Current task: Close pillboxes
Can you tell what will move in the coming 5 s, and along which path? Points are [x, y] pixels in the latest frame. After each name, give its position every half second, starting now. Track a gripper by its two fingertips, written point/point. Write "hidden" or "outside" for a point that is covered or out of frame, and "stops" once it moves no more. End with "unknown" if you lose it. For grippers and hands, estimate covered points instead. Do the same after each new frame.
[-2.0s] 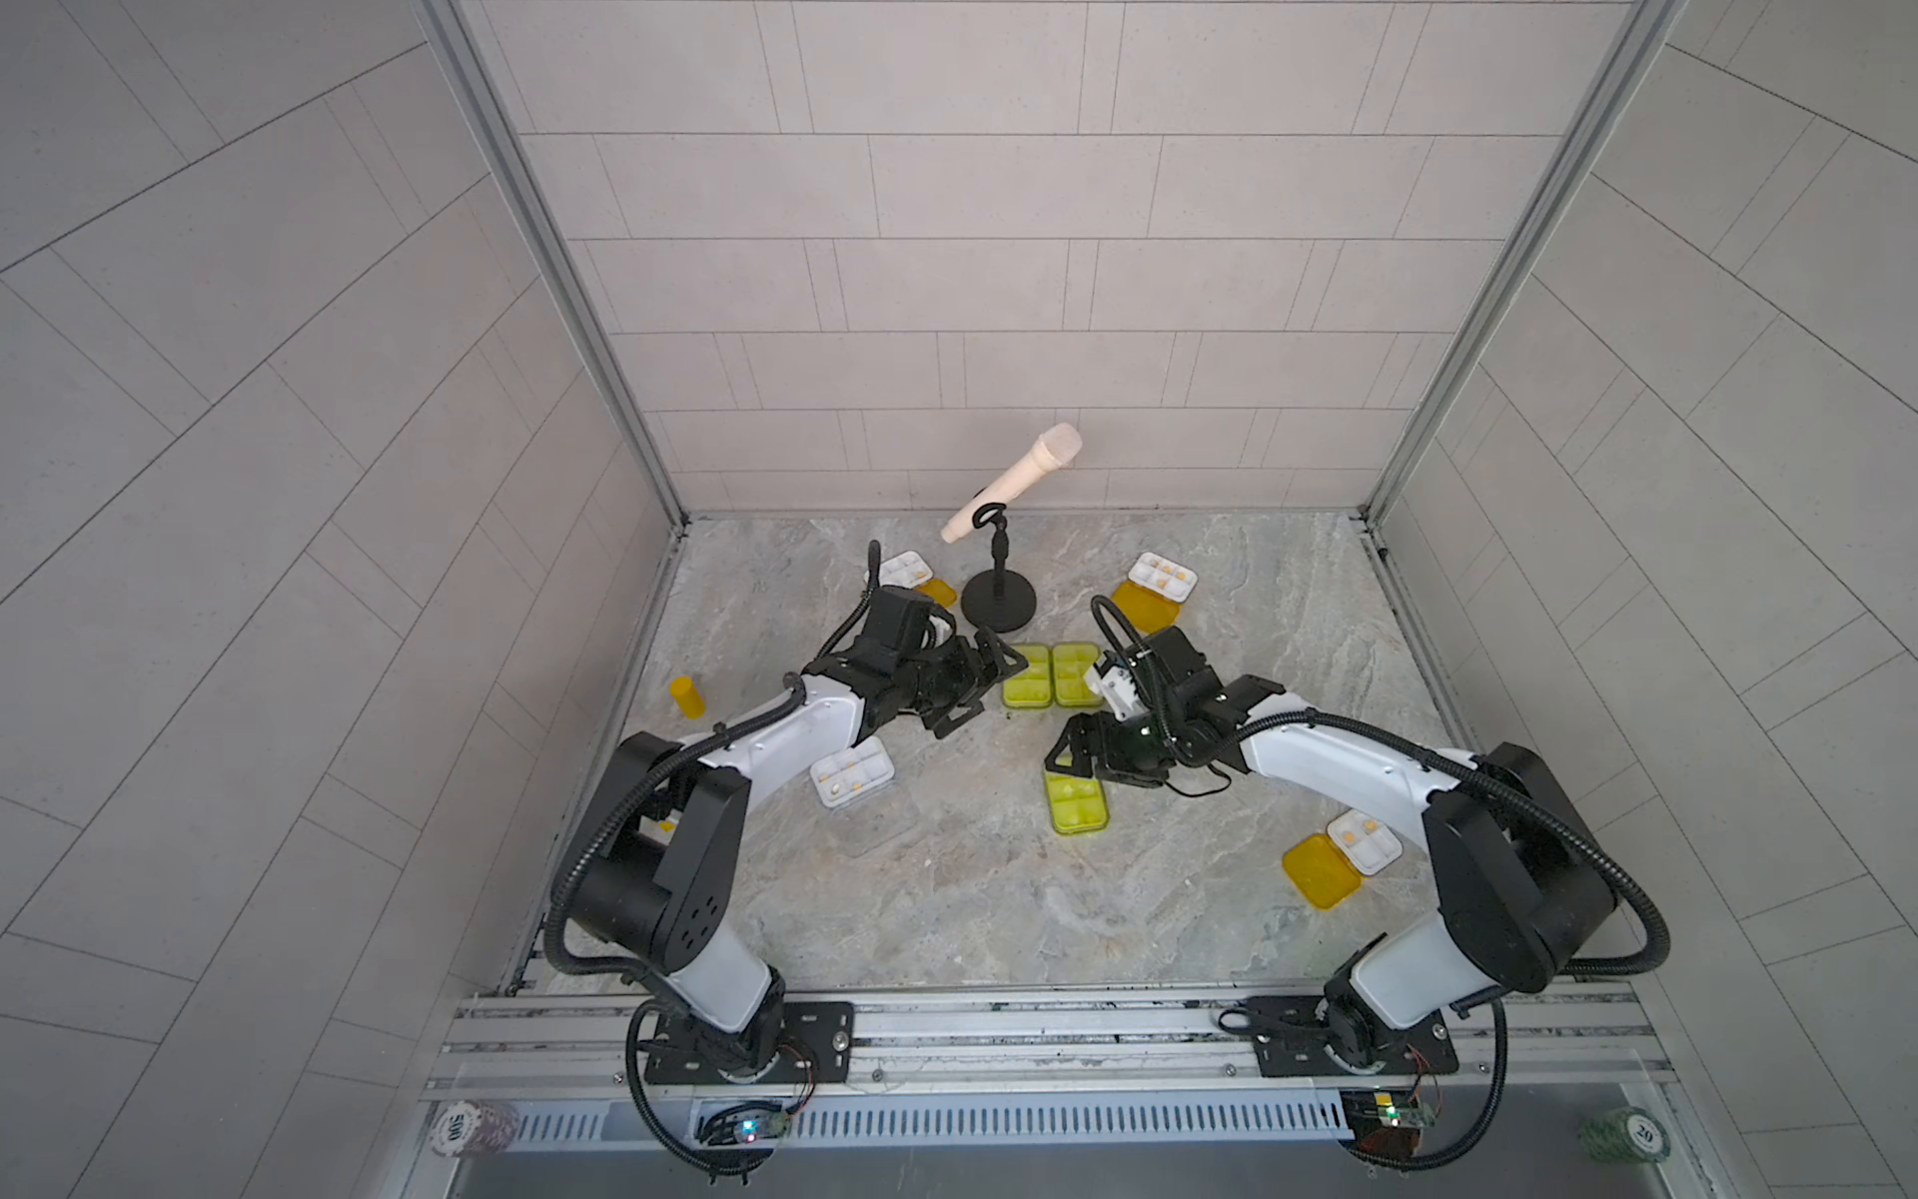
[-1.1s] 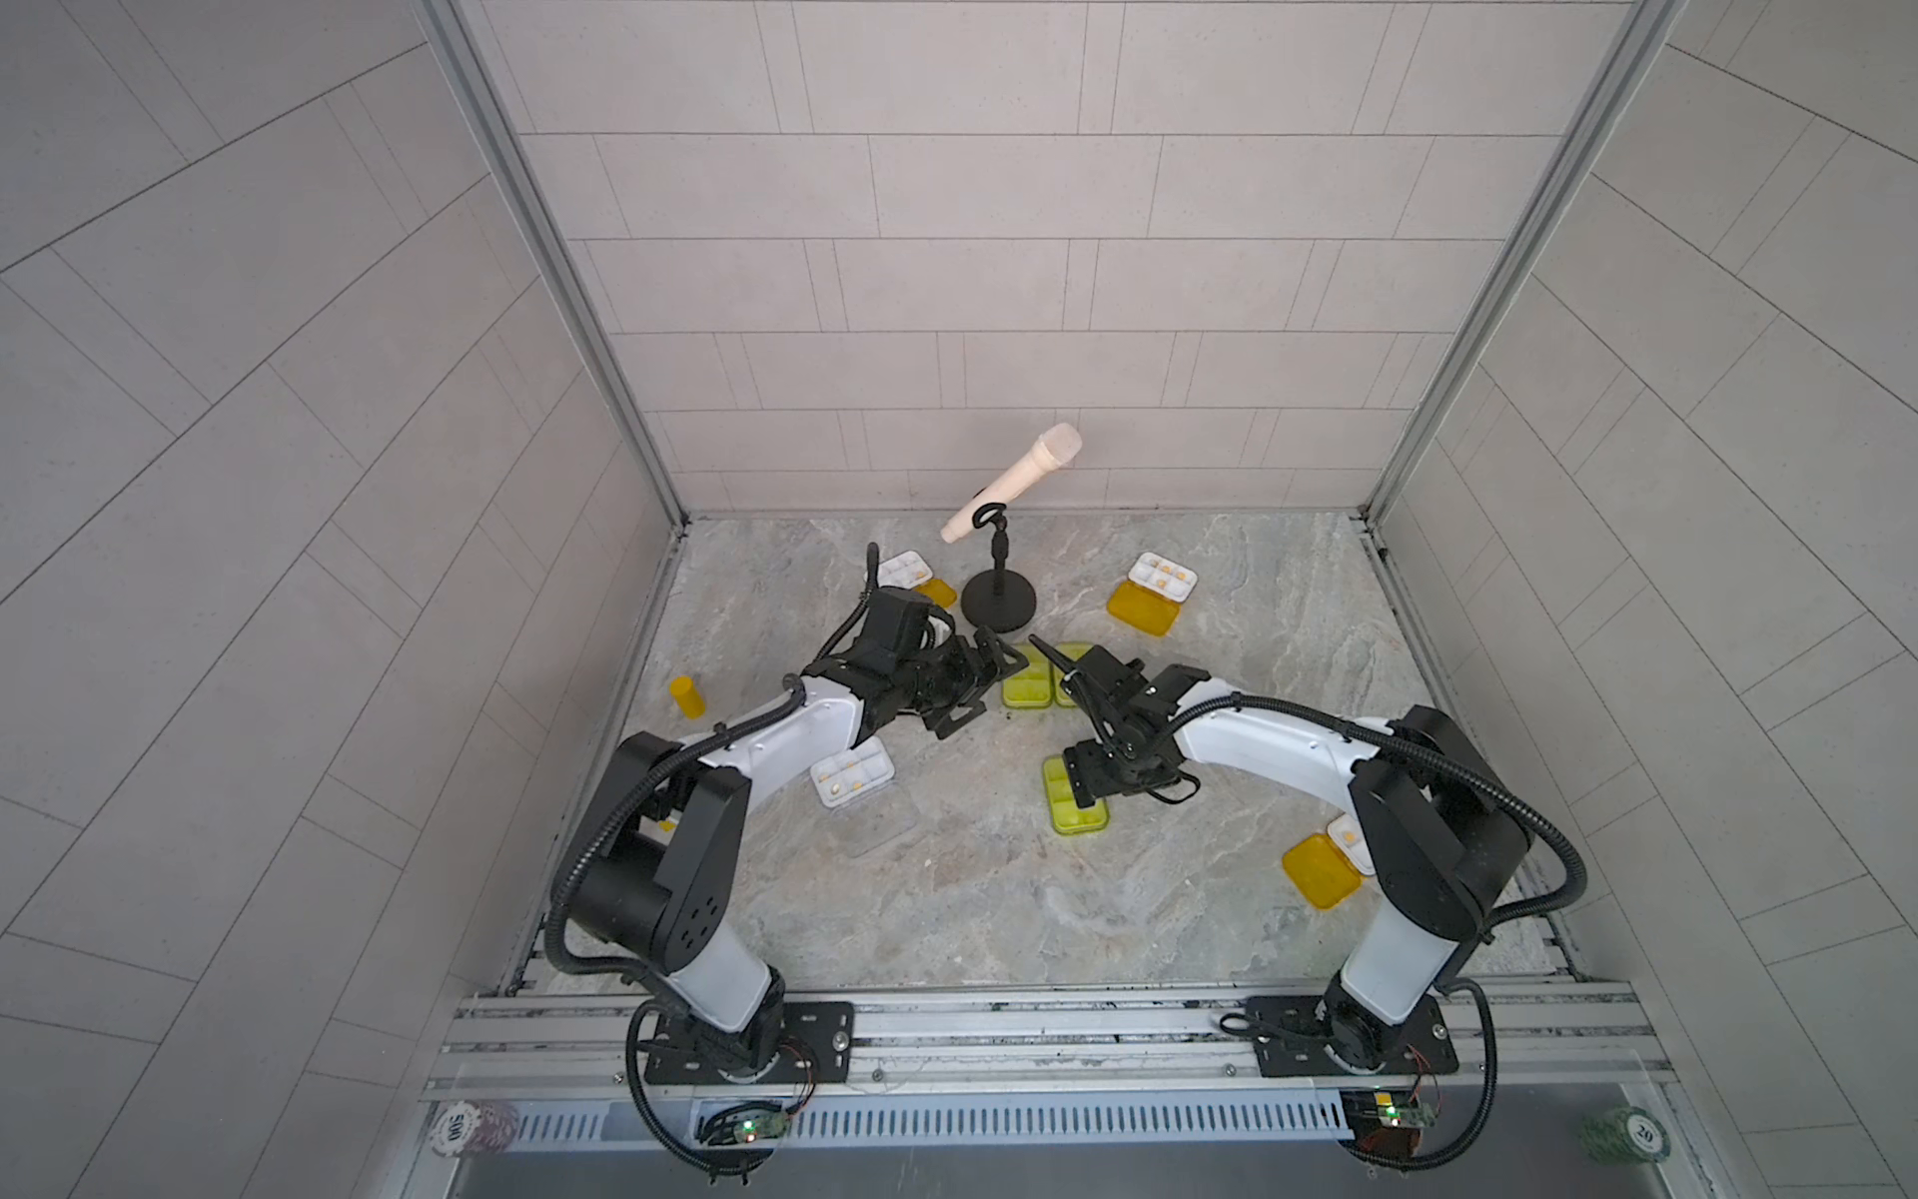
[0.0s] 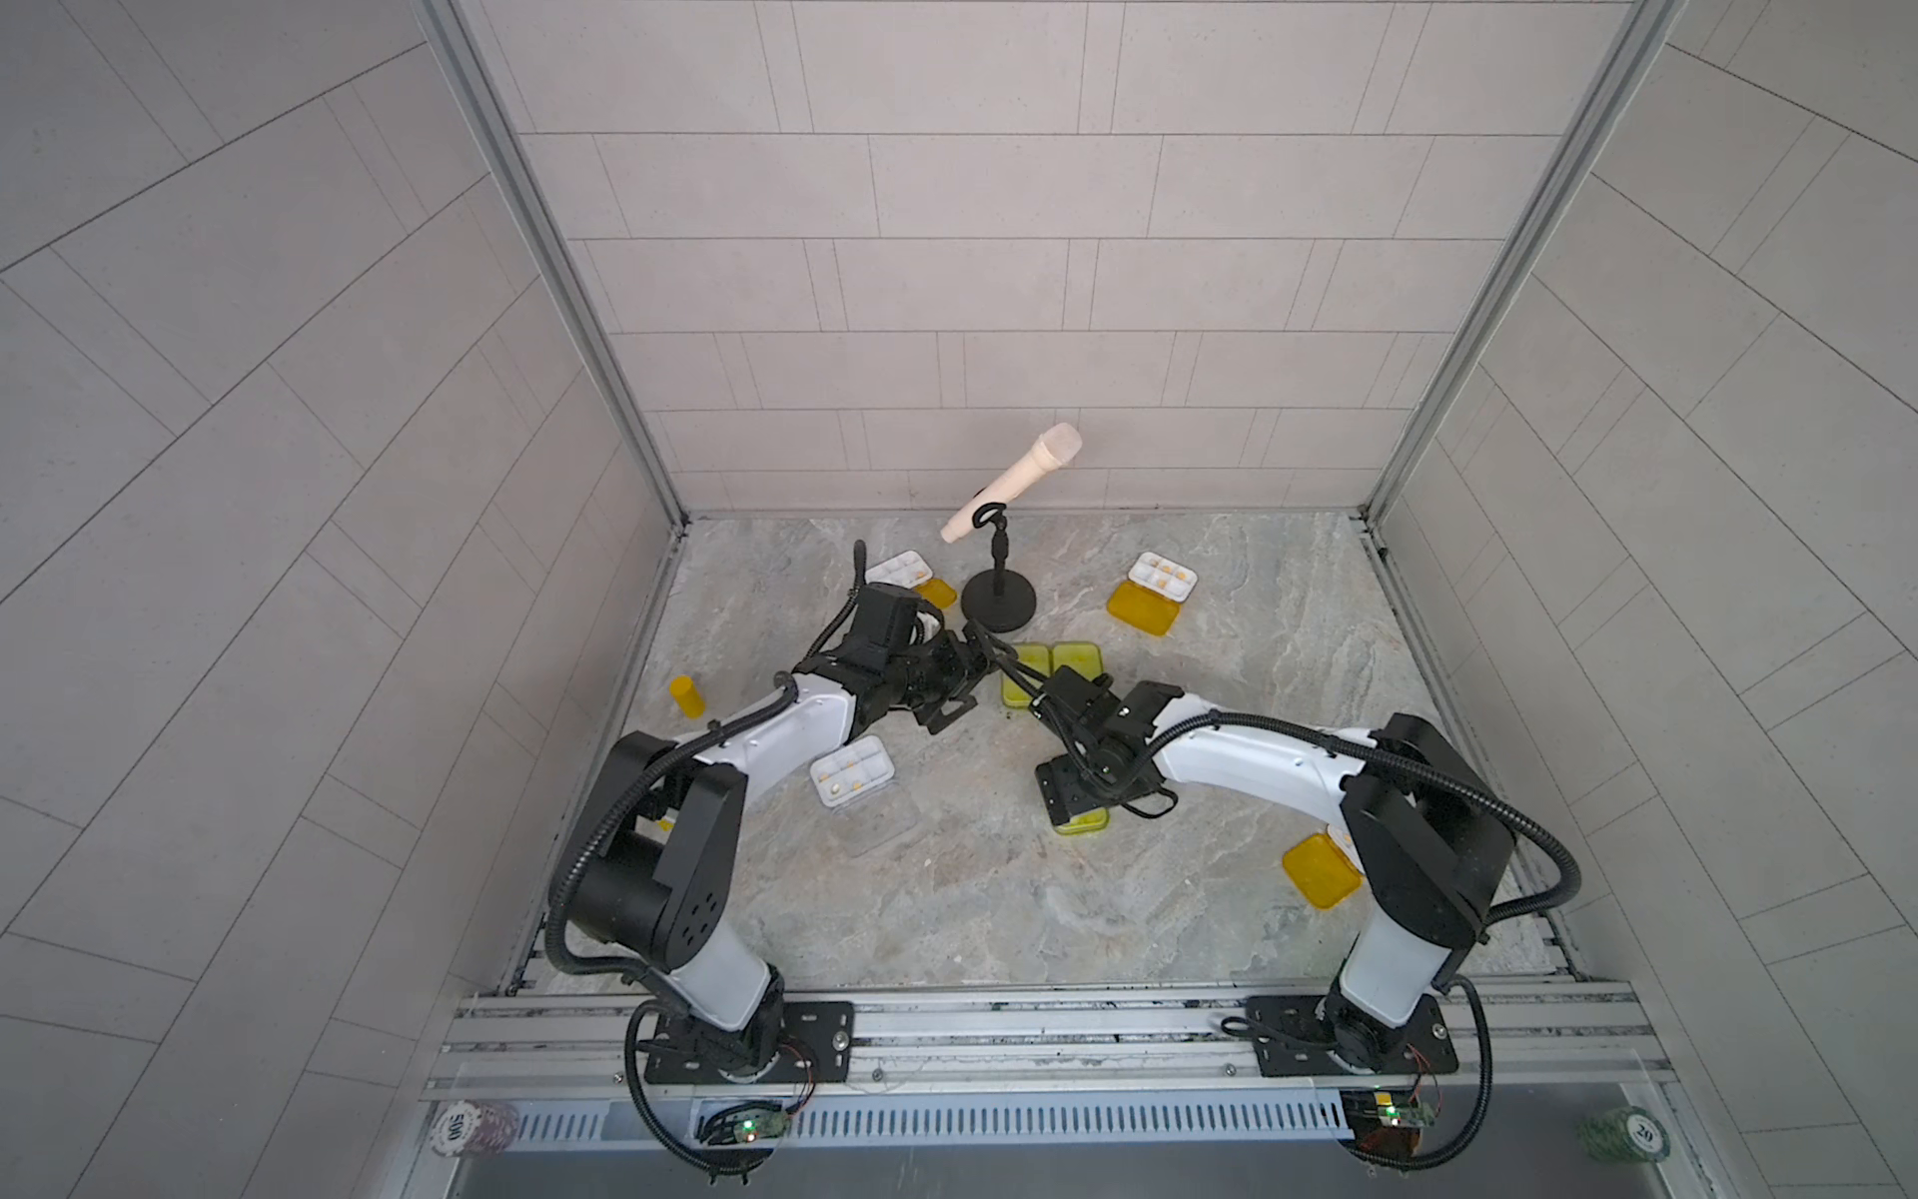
lime green pillbox: [1076, 794] [1073, 797] hidden hidden hidden hidden hidden hidden hidden [974, 680] [974, 680]
left gripper: [971, 704]/[1010, 653] [942, 678]/[977, 629] [917, 664]/[949, 611] [879, 643]/[906, 586] [872, 638]/[899, 579] [873, 638]/[897, 579] [876, 638]/[903, 579] [885, 642]/[912, 583] [921, 658]/[948, 604] [952, 672]/[978, 621] [961, 673]/[985, 624]
right gripper: [1052, 815]/[1109, 797] [1035, 815]/[1092, 796] [999, 788]/[1055, 774] [938, 749]/[991, 737] [926, 734]/[977, 722] [928, 718]/[979, 708] [937, 710]/[991, 698] [956, 698]/[1016, 688] [1059, 652]/[1106, 649] [1143, 614]/[1179, 617] [1147, 614]/[1183, 617]

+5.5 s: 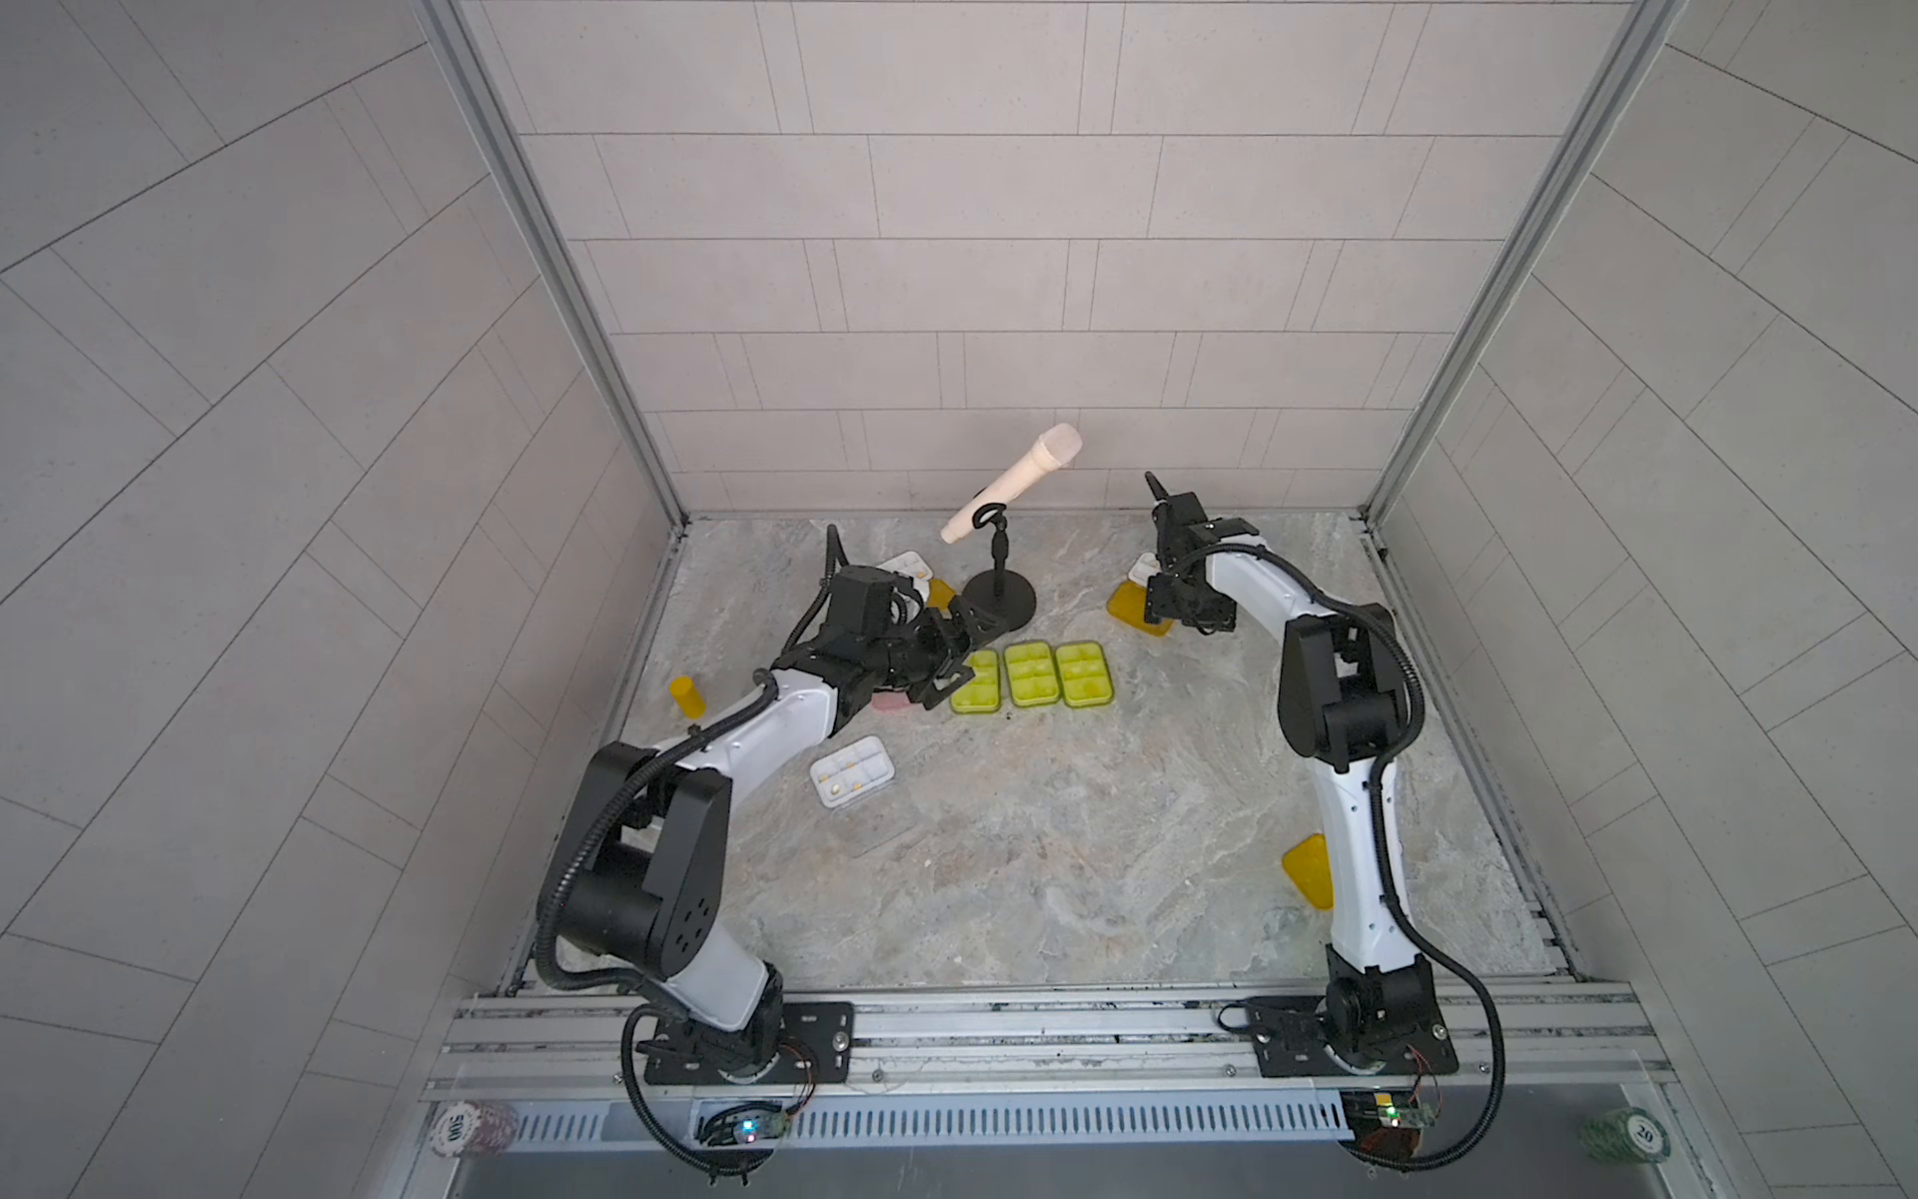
white pillbox with yellow lid: [1151, 594] [1153, 595] [1166, 607] [1194, 623] [1201, 618] [1192, 616] [1180, 615] [1161, 621] stops
right gripper: [1151, 614]/[1187, 617] [1154, 616]/[1190, 619] [1180, 620]/[1211, 626] [1221, 614]/[1248, 623] [1212, 597]/[1242, 603] [1195, 591]/[1226, 596] [1174, 588]/[1207, 591] [1146, 602]/[1179, 598] [1134, 621]/[1165, 613] [1124, 644]/[1154, 632] [1124, 641]/[1154, 629]

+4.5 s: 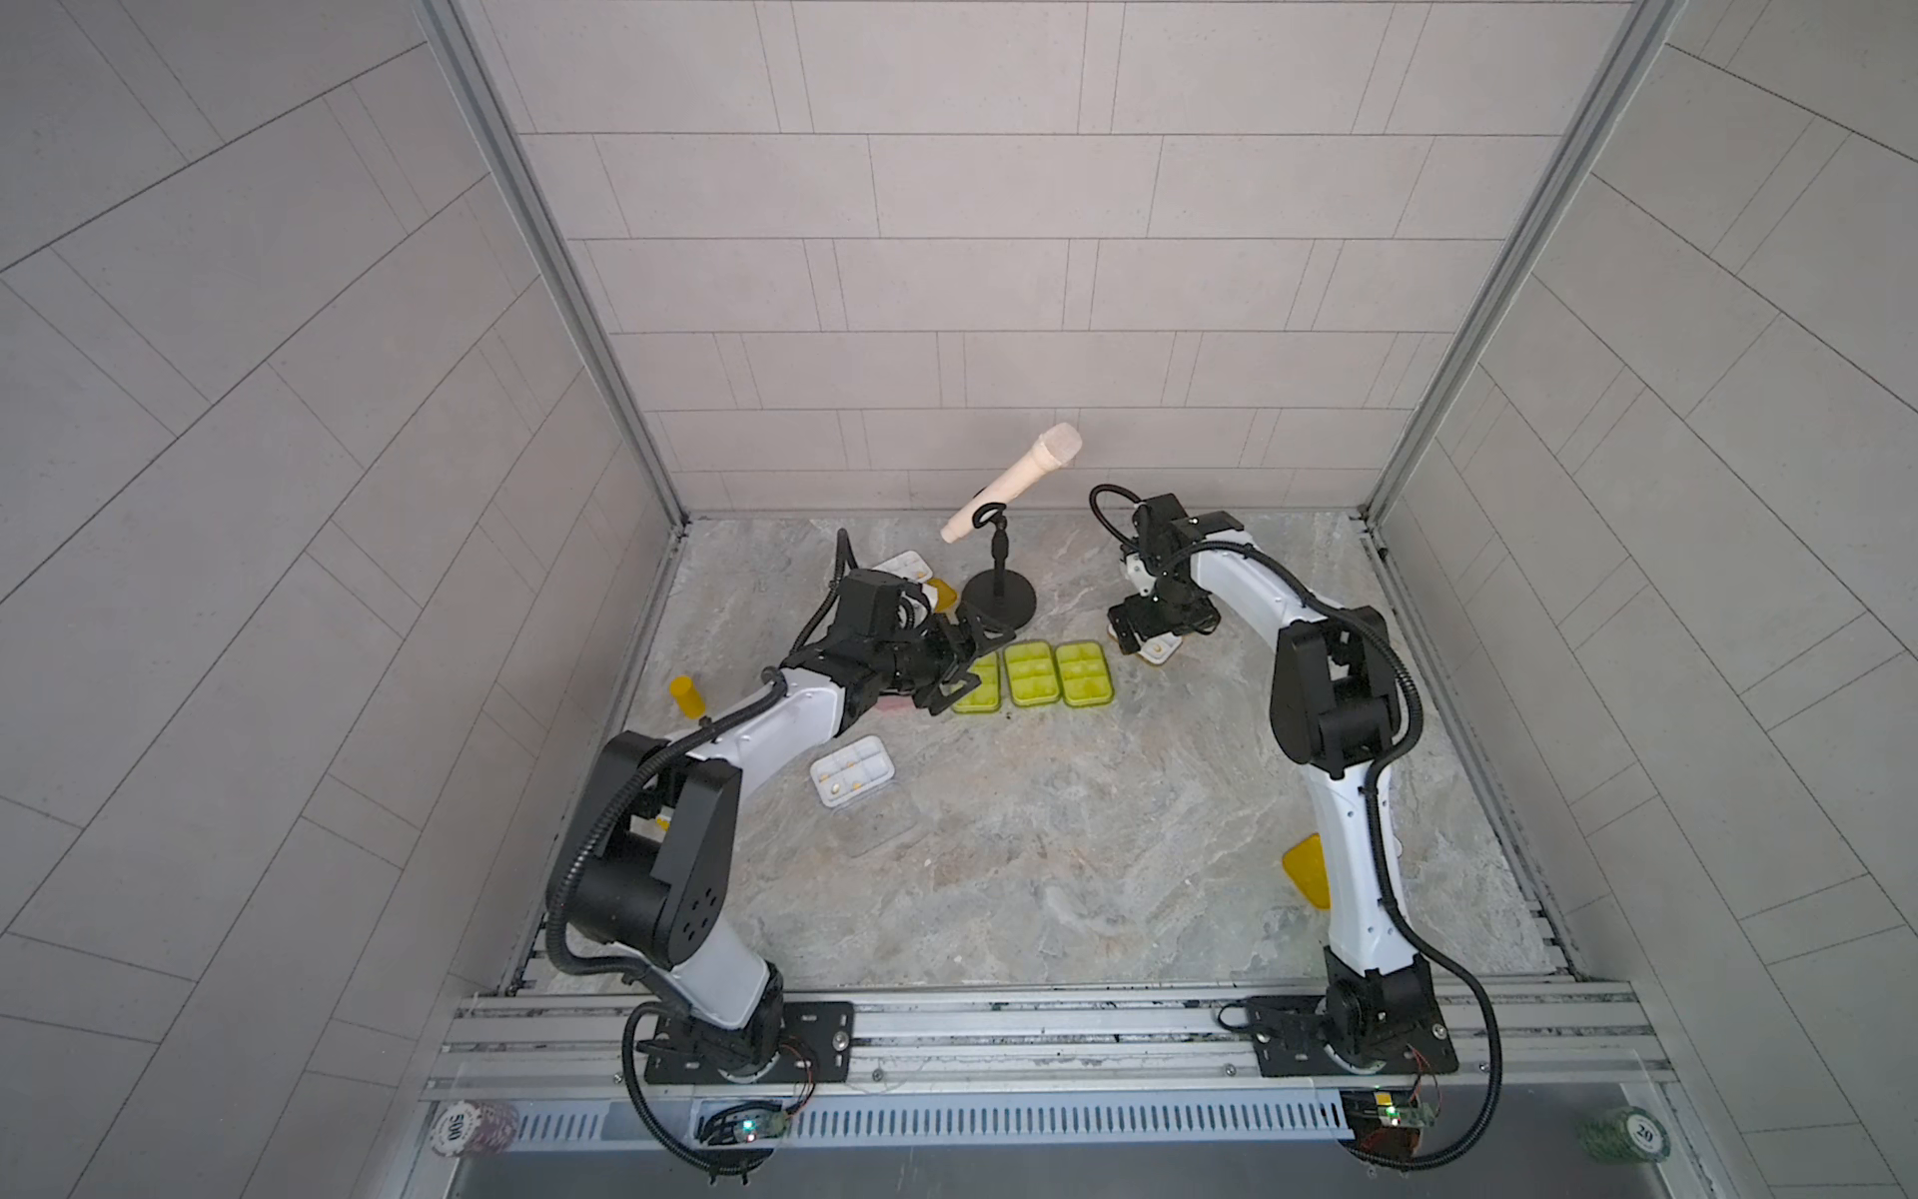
white pillbox with yellow lid: [1166, 623] [1166, 623] [1166, 623] [1167, 623] [1171, 621] [1177, 615] [1181, 614] [1181, 614] [1181, 616] [1187, 629] [1194, 650]

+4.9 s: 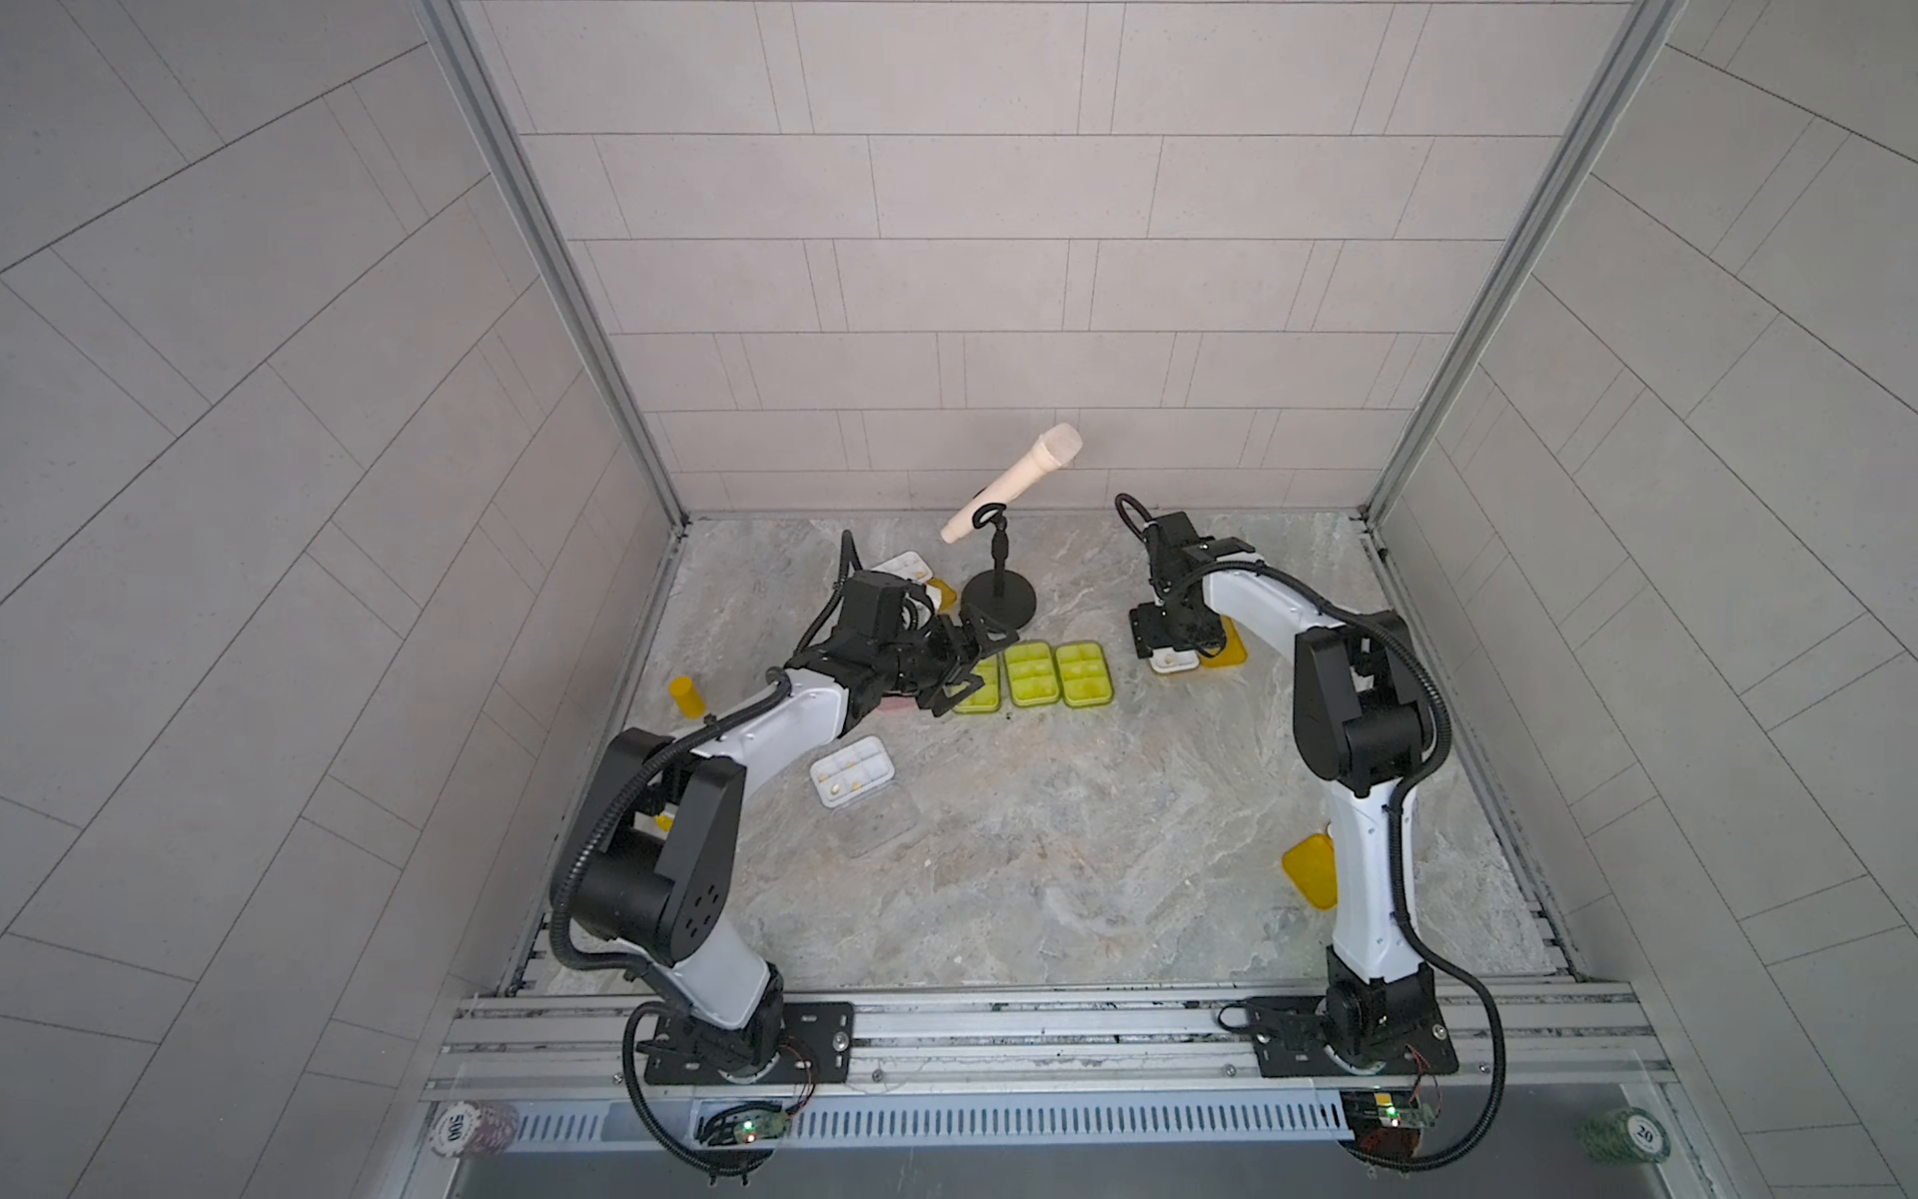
white pillbox with yellow lid: [1193, 644] [1199, 671] [1178, 731] [1157, 758] [1136, 784] [1126, 791] [1124, 791] [1122, 791] [1118, 791] [1112, 792] [1099, 794]
left gripper: [983, 680]/[1004, 635] [980, 680]/[1004, 635] [974, 683]/[1001, 635] [971, 683]/[998, 635] [969, 683]/[996, 635] [997, 715]/[1032, 671] [1042, 772]/[1091, 736] [1047, 788]/[1098, 752] [1050, 788]/[1101, 750] [1048, 785]/[1099, 746] [1032, 766]/[1083, 727]
right gripper: [1139, 650]/[1172, 644] [1145, 683]/[1178, 674] [1121, 752]/[1154, 743] [1090, 780]/[1123, 774] [1060, 808]/[1093, 804] [1094, 802]/[1117, 802] [1141, 782]/[1155, 792] [1128, 775]/[1146, 786] [1122, 771]/[1140, 781] [1113, 765]/[1131, 774] [1089, 756]/[1107, 765]

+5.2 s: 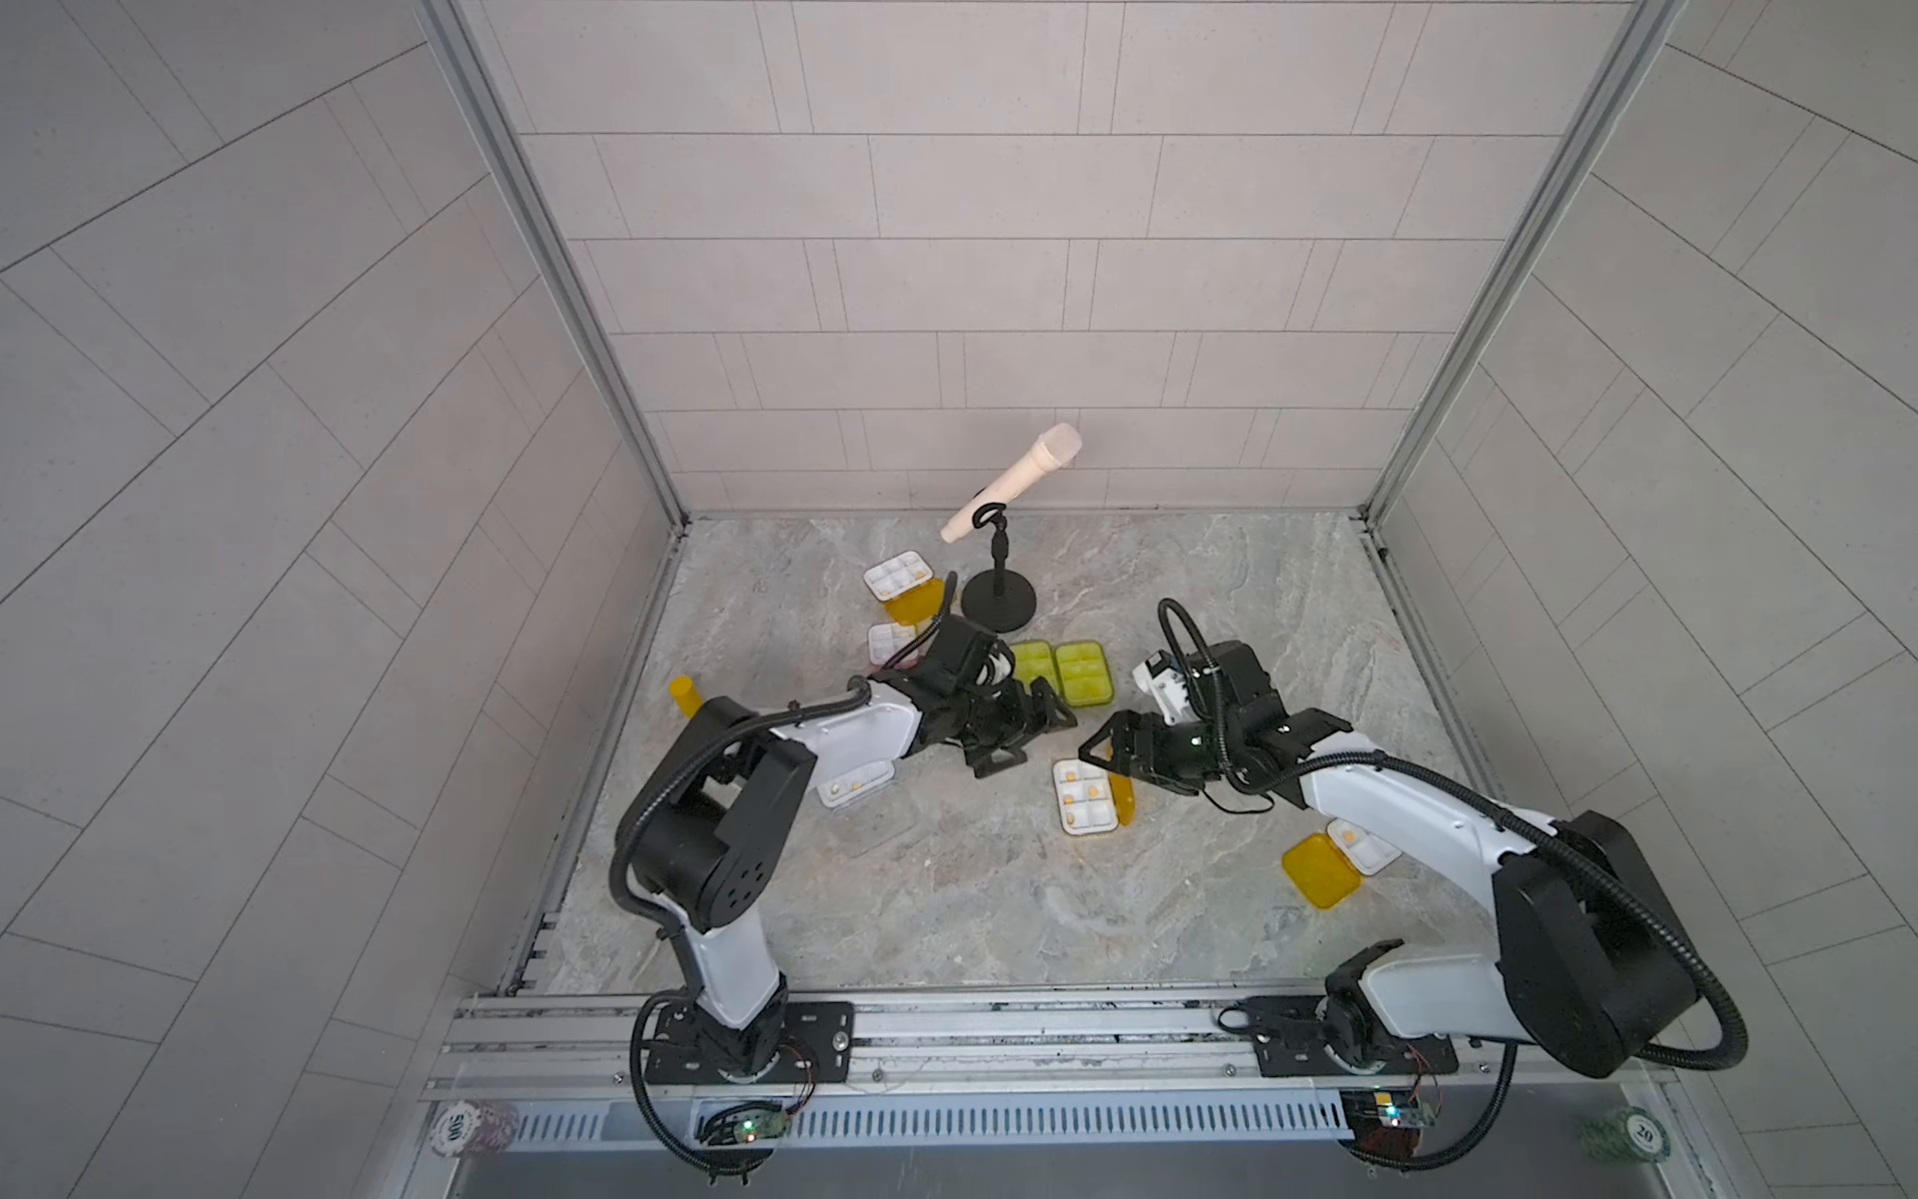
white pillbox with yellow lid: [1094, 794] [1085, 794] [1085, 794] [1085, 794] [1085, 794] [1085, 794] [1085, 794] [1101, 775] [1141, 727] [1156, 688] [1147, 671]
left gripper: [1025, 758]/[1076, 719] [968, 707]/[1019, 665] stops
right gripper: [1079, 752]/[1097, 761] [1070, 755]/[1085, 764] [1073, 800]/[1085, 806] [1076, 804]/[1088, 810] [1071, 809]/[1095, 809] [1057, 821]/[1118, 802] [1056, 824]/[1117, 805] [1073, 803]/[1130, 787] [1112, 748]/[1169, 739] [1128, 704]/[1183, 698] [1120, 683]/[1175, 676]

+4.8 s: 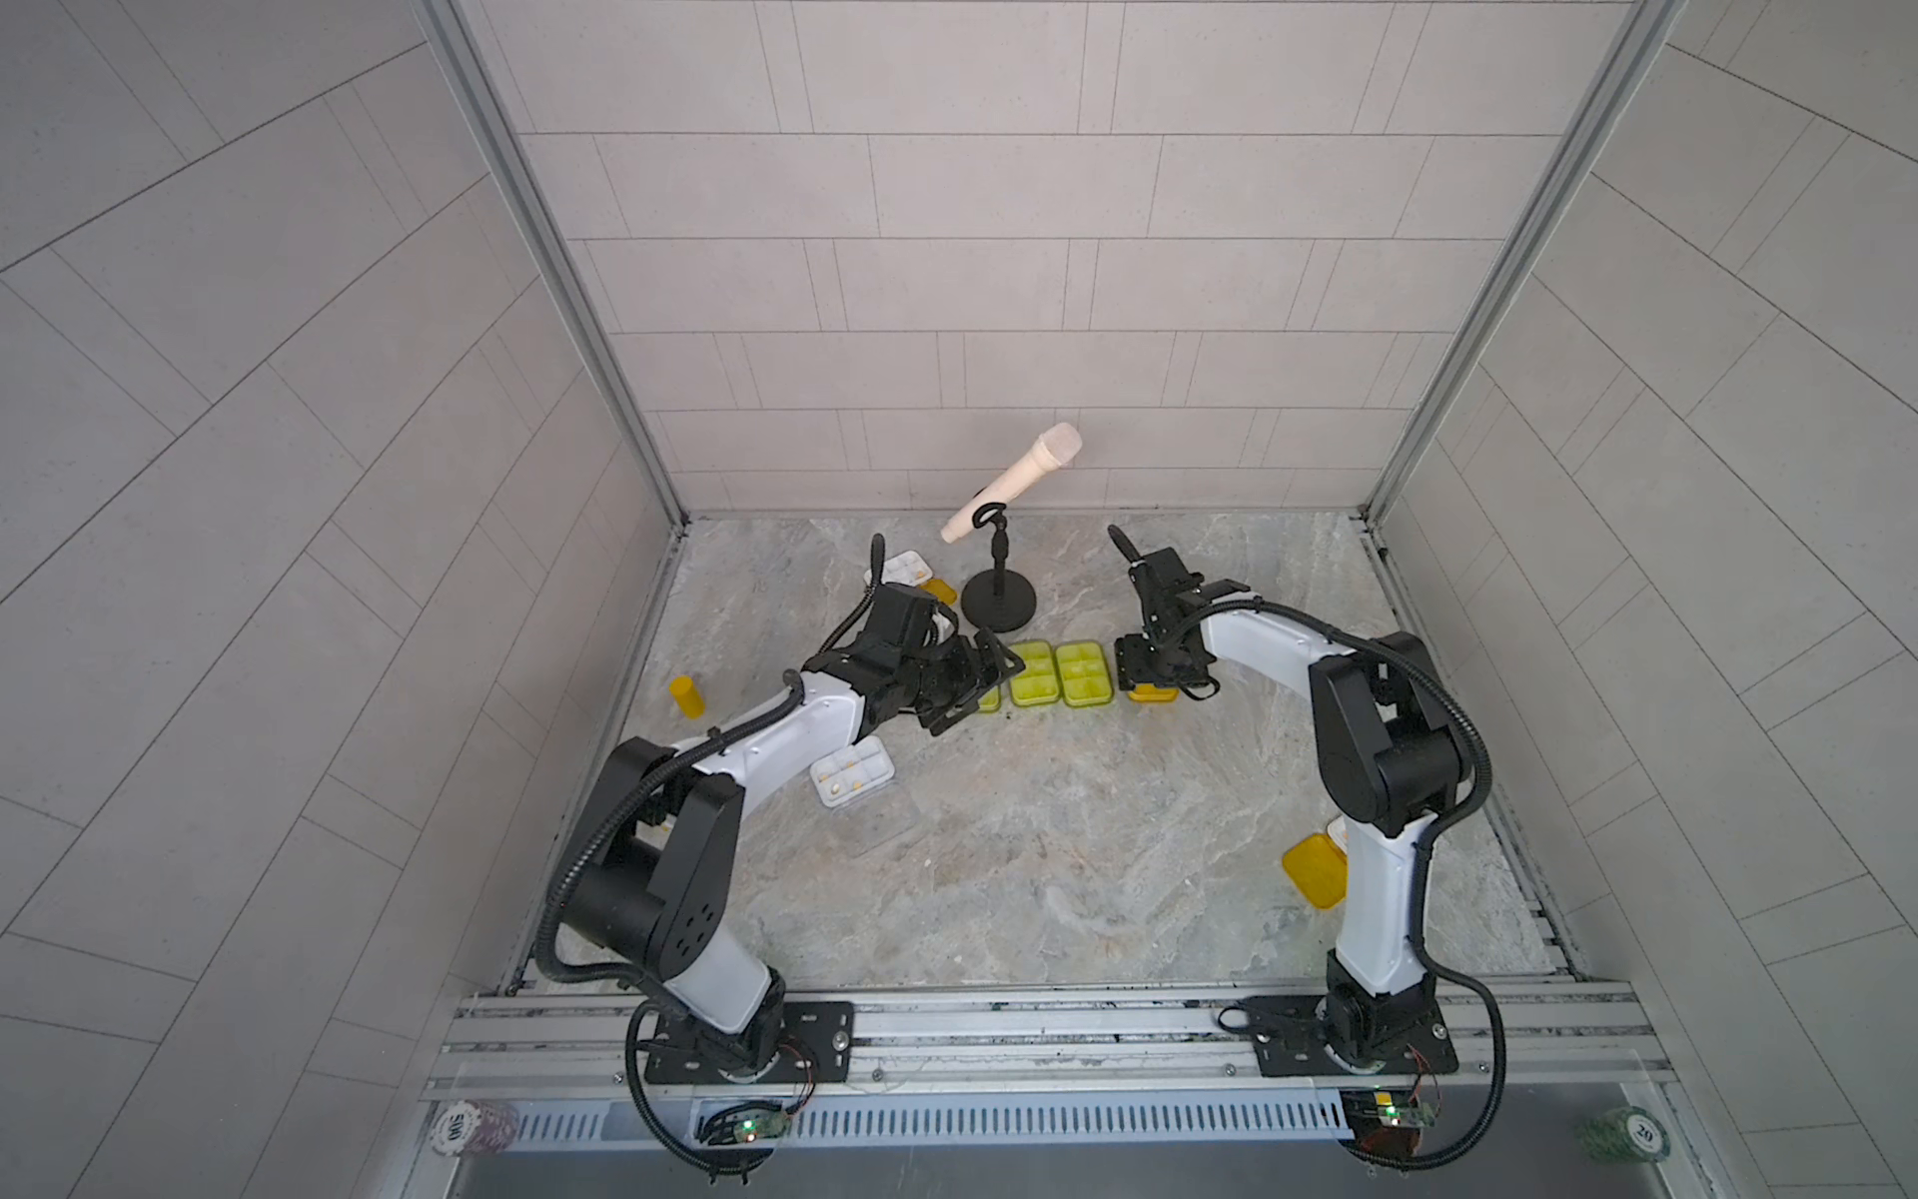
white pillbox with yellow lid: [1343, 854] [1343, 854] [1343, 854] [1343, 854] [1343, 854] [1343, 854] [1343, 854] [1343, 854] [1337, 851] [1313, 840] [1278, 832]
right gripper: [1121, 683]/[1175, 677] [1118, 683]/[1175, 674] [1152, 704]/[1203, 699] [1186, 724]/[1230, 724] [1223, 746]/[1261, 752] [1269, 776]/[1302, 796] [1315, 806]/[1344, 840] [1327, 809]/[1356, 846] [1319, 785]/[1346, 815] [1288, 772]/[1314, 796] [1238, 767]/[1266, 787]

